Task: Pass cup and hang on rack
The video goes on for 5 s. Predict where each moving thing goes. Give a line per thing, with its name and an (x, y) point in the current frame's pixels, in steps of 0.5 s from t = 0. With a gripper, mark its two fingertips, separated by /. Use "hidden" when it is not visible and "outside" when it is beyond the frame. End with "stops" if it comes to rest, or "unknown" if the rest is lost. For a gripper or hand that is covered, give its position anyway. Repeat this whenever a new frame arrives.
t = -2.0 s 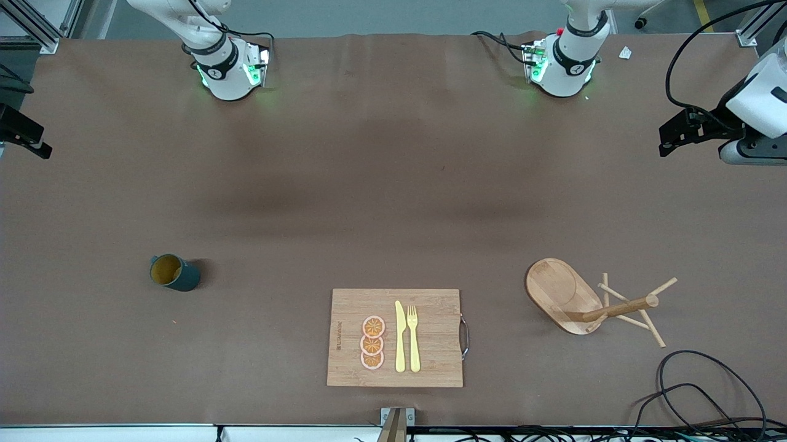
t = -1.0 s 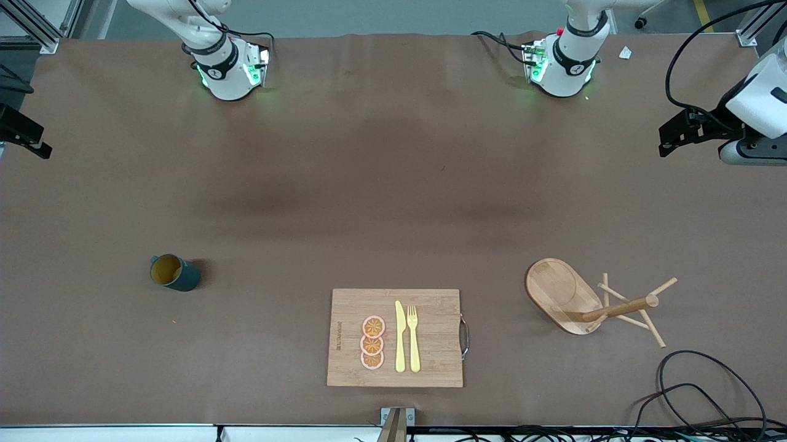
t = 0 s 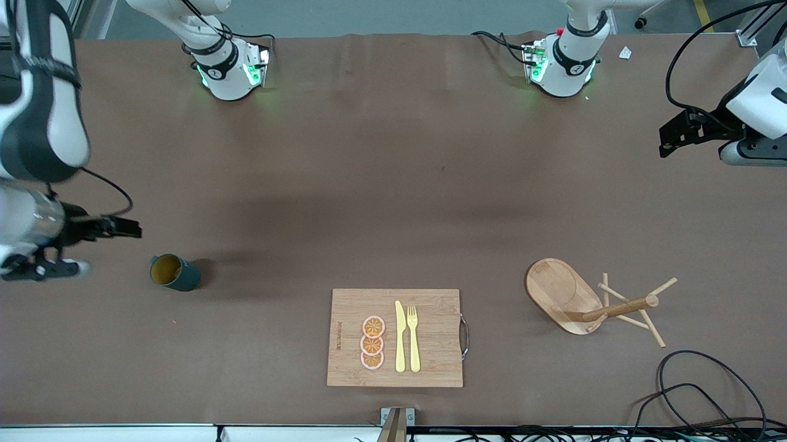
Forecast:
dark teal mug: (175, 273) (175, 273) (175, 273) (192, 275) (210, 278) (228, 281) (327, 257) (411, 236) (421, 238) stops
robot's left gripper: (663, 154)/(718, 156) (665, 156)/(720, 157) (668, 156)/(722, 157) (670, 156)/(724, 158) (673, 157)/(727, 158) (672, 157)/(727, 158) (672, 158)/(726, 159) (670, 159)/(724, 160) (670, 160)/(724, 160) (656, 161)/(710, 163) (600, 171)/(650, 170)
robot's right gripper: (96, 237)/(138, 234) (138, 271)/(174, 268) (158, 272)/(192, 271) (174, 270)/(195, 269) (184, 271)/(187, 271) (233, 276)/(235, 275) (351, 235)/(353, 235) (421, 232)/(423, 232) (422, 232)/(434, 233) (403, 243)/(437, 245) (299, 270)/(339, 271)

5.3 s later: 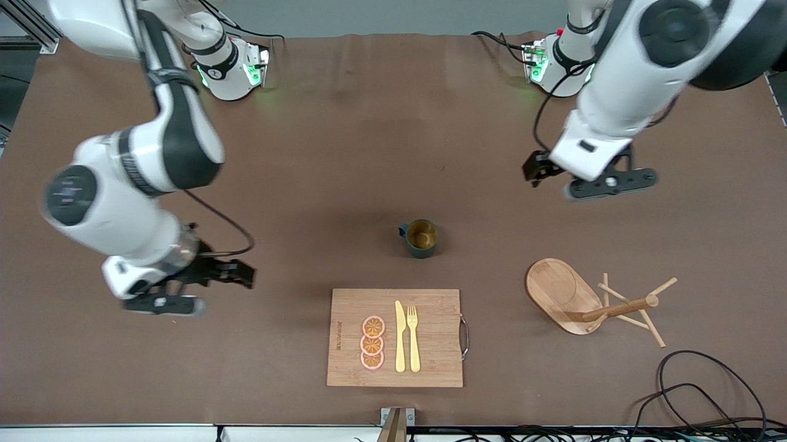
dark teal mug: (421, 238) (421, 238) (421, 238) (421, 238) (421, 238) (421, 238) (421, 240) (426, 252) (468, 257) (512, 261) (538, 266)
robot's left gripper: (536, 182)/(582, 175) (455, 202)/(494, 186) (410, 227)/(440, 205) (392, 232)/(415, 210) (392, 234)/(409, 214) (397, 235)/(410, 220) (401, 233)/(408, 226) (405, 243)/(410, 238) (434, 243)/(440, 237) (505, 250)/(509, 242) (543, 255)/(546, 247)
robot's right gripper: (210, 282)/(251, 284) (113, 268)/(155, 271) (43, 207)/(93, 209) (30, 178)/(82, 180) (31, 176)/(81, 178) (30, 176)/(81, 178) (25, 175)/(76, 177) (13, 173)/(67, 175) stops

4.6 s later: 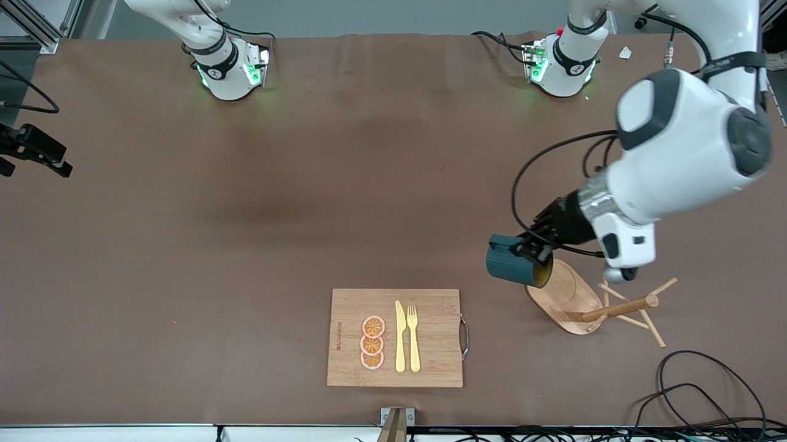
dark teal mug: (518, 262) (541, 267) (564, 273) (584, 276) (592, 277) (595, 280) (599, 286) stops
robot's left gripper: (512, 251)/(516, 243) (544, 255)/(547, 247) (580, 265)/(580, 256) (601, 273)/(600, 264) (610, 275)/(609, 266) (613, 278)/(612, 269) (621, 284)/(619, 275) (624, 286)/(621, 277) (623, 286)/(620, 277) (633, 299)/(624, 268) (624, 277)/(624, 242)

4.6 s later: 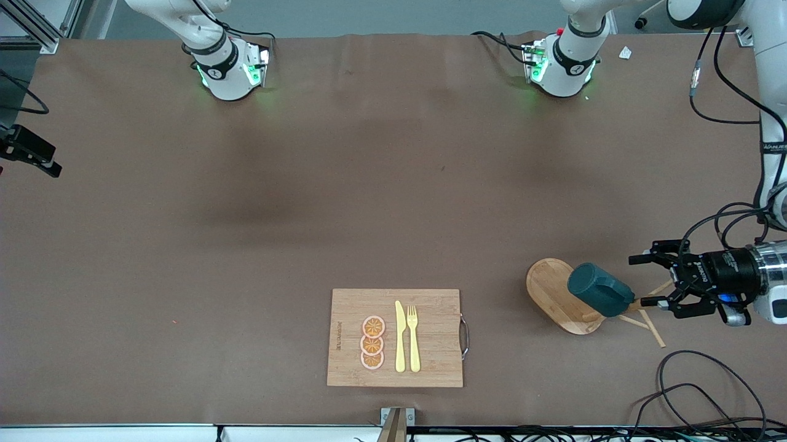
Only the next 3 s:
robot's left gripper: (640, 301)/(629, 263) (614, 266)/(621, 234) (609, 229)/(648, 214) (640, 203)/(693, 201) (676, 156)/(732, 154) (654, 139)/(707, 139) (643, 140)/(696, 141)

